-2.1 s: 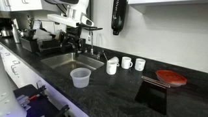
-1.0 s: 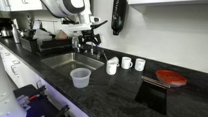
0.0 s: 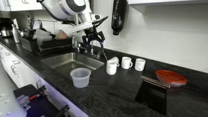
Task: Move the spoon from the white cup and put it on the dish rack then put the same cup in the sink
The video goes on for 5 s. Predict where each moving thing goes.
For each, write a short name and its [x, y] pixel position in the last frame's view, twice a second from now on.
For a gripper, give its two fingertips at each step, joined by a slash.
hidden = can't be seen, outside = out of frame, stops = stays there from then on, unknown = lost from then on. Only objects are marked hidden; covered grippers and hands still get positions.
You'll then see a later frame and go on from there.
metal spoon: [108, 61] [108, 61] [108, 61] [108, 61] [108, 61] [109, 60] [108, 58] [105, 54] [101, 50] [96, 48] [89, 46]
white mug: [112, 67] [112, 67] [112, 67] [112, 67] [112, 67] [112, 67] [112, 67] [114, 67] [116, 67] stops
gripper: [102, 47]/[91, 49] [108, 50]/[97, 53] [110, 54]/[100, 56] [110, 55]/[102, 57] [109, 57]/[105, 58] [107, 58]/[106, 58] [111, 54]/[111, 54] [115, 49]/[114, 49] [106, 44]/[106, 44] [96, 40]/[95, 40] [84, 41]/[83, 41]

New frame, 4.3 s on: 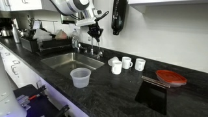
metal spoon: [99, 48] [92, 47] [85, 46] [77, 44] [59, 31] [54, 29] [51, 28] [42, 27] [34, 26] [33, 26] [29, 28]
gripper: [99, 42]/[99, 42] [90, 40]/[90, 40] [80, 40]/[80, 40] [78, 39]/[78, 39] [60, 25]/[60, 25] [57, 24]/[57, 24] [52, 23]/[52, 22] [38, 19]/[37, 19] [37, 21]/[37, 21] [37, 21]/[36, 21] [34, 20]/[34, 20]

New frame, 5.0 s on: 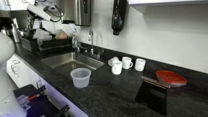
metal spoon: [29, 28] [29, 30] [29, 33] [29, 36] [30, 39] [30, 40] [30, 40] hidden hidden hidden hidden
gripper: [34, 20]/[34, 20] [33, 22]/[33, 22] [35, 26]/[35, 26] [38, 30]/[37, 30] [37, 33]/[37, 33] [37, 34]/[36, 34] [37, 36]/[37, 36] [39, 37]/[35, 34] [45, 36]/[36, 31] [47, 33]/[36, 28] [58, 32]/[48, 29]

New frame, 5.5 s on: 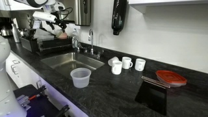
gripper: [64, 32]/[54, 29] [64, 32]/[54, 30] [76, 35]/[67, 34] [92, 42]/[83, 42] [93, 43]/[85, 43] [98, 45]/[90, 45] [109, 53]/[101, 53] [113, 59]/[105, 58] [113, 60]/[105, 60] [115, 62]/[107, 62] [115, 64]/[111, 63]

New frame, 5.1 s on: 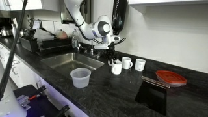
white mug: [117, 67] [118, 67] [117, 65] [105, 59] [91, 59] [85, 65] [84, 71] [84, 73] stops
gripper: [115, 64]/[111, 63] [114, 65]/[114, 65] [115, 63]/[115, 63] [103, 56]/[103, 56] [85, 54]/[85, 54] [82, 64]/[81, 64] [81, 69]/[80, 69] [81, 72]/[80, 71] [82, 71]/[81, 71] [87, 67]/[82, 66] [89, 62]/[81, 60]

